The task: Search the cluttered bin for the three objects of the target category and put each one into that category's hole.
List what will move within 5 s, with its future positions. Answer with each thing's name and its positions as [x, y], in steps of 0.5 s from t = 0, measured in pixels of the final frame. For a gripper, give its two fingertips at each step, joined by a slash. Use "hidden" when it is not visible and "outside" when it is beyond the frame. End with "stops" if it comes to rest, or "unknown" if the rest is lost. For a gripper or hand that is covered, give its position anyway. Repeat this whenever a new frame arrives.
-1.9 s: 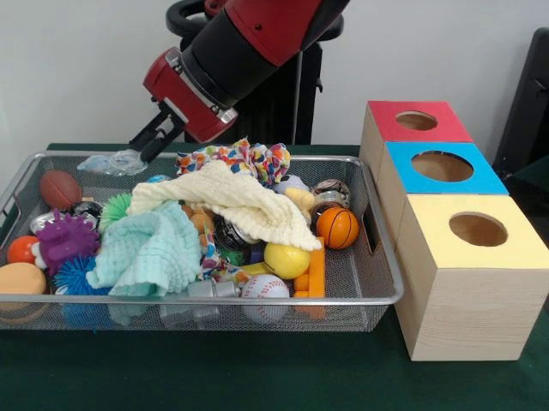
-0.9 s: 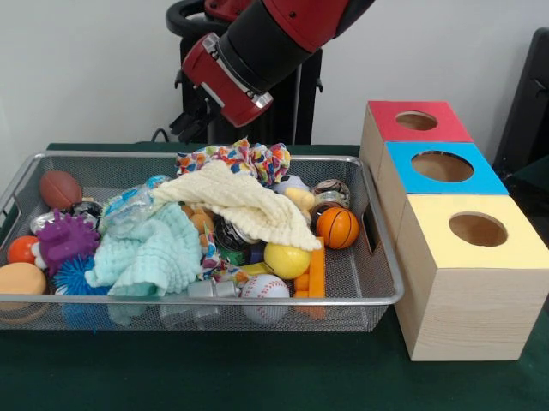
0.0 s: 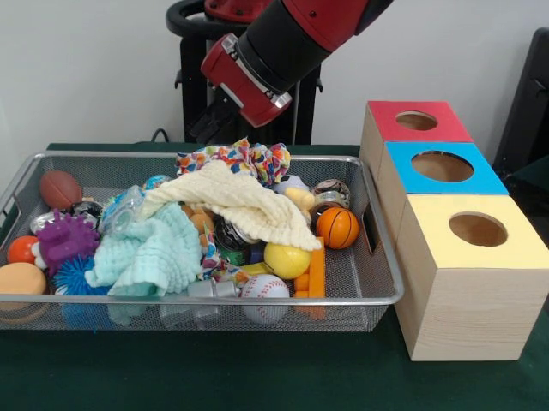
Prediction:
gripper: [191, 131]/[191, 131] [195, 132]/[195, 132] [204, 139]/[190, 125] [208, 144]/[184, 119] [197, 143]/[173, 118] [181, 155]/[156, 132] [166, 171]/[140, 148] [163, 181]/[136, 159] [163, 187]/[137, 166] [158, 188]/[132, 167] [151, 187]/[125, 166]

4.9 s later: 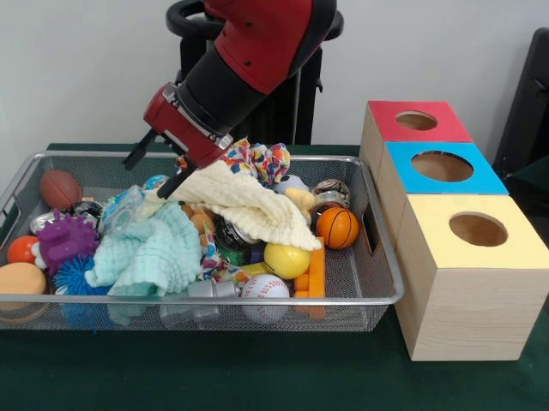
gripper: [152, 187]/[126, 166] [146, 187]/[120, 166] [136, 192]/[110, 171] [138, 195]/[111, 174] [138, 195]/[111, 174] [136, 196]/[109, 175] [130, 206]/[103, 187] [134, 213]/[106, 194] [134, 213]/[106, 194] [132, 213]/[105, 194] [133, 217]/[106, 199]

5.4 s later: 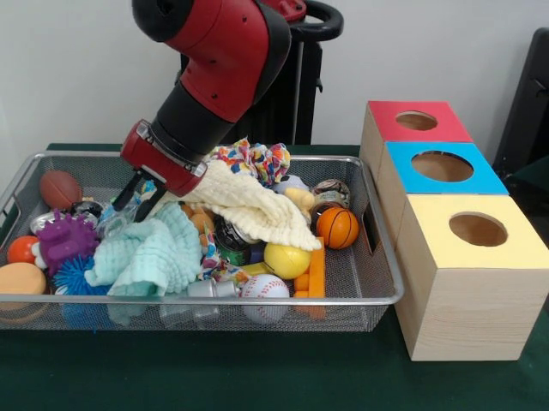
crushed clear plastic bottle: [118, 216] [120, 215] [120, 211] [114, 199] [112, 180] [124, 163] [150, 160] [172, 158] [190, 151] [206, 134] [215, 120]
gripper: [128, 215]/[113, 206] [126, 213]/[119, 208] [128, 211]/[121, 207] [121, 197]/[114, 192] [118, 181]/[111, 176] [126, 162]/[119, 157] [150, 156]/[143, 151] [176, 158]/[169, 153] [194, 150]/[188, 144] [210, 134]/[203, 129] [217, 120]/[210, 114]

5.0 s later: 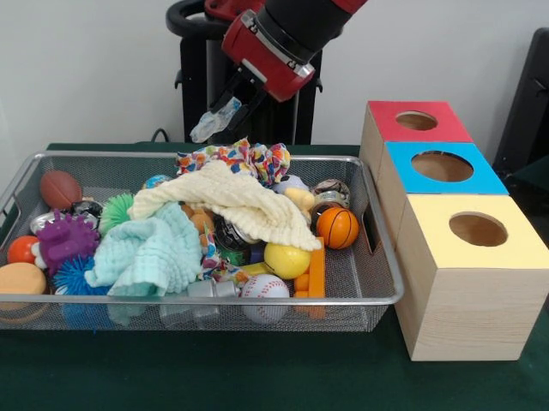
crushed clear plastic bottle: [215, 120] [236, 111] [262, 105] [284, 100] [308, 101] [337, 104] [368, 111] [404, 124] [428, 130] [449, 131] [452, 129]
gripper: [220, 117]/[214, 112] [243, 108]/[236, 102] [267, 102]/[261, 96] [290, 98]/[284, 92] [313, 98]/[307, 92] [343, 100]/[336, 94] [375, 108]/[368, 102] [410, 120]/[403, 115] [439, 127]/[432, 122] [457, 125]/[450, 120] [461, 124]/[454, 119]

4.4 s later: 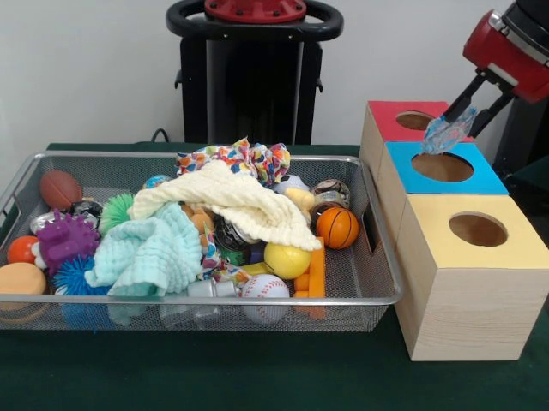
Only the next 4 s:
crushed clear plastic bottle: [449, 131] [451, 129] [455, 133] [456, 147] [449, 155] [447, 156] [454, 160] [461, 162] [462, 161]
gripper: [455, 126]/[448, 121] [462, 124]/[454, 119] [461, 124]/[454, 119] [465, 141]/[458, 136] [457, 151]/[449, 146] [450, 150]/[443, 145] [461, 155]/[453, 150] [471, 159]/[463, 154] [467, 156]/[460, 151]

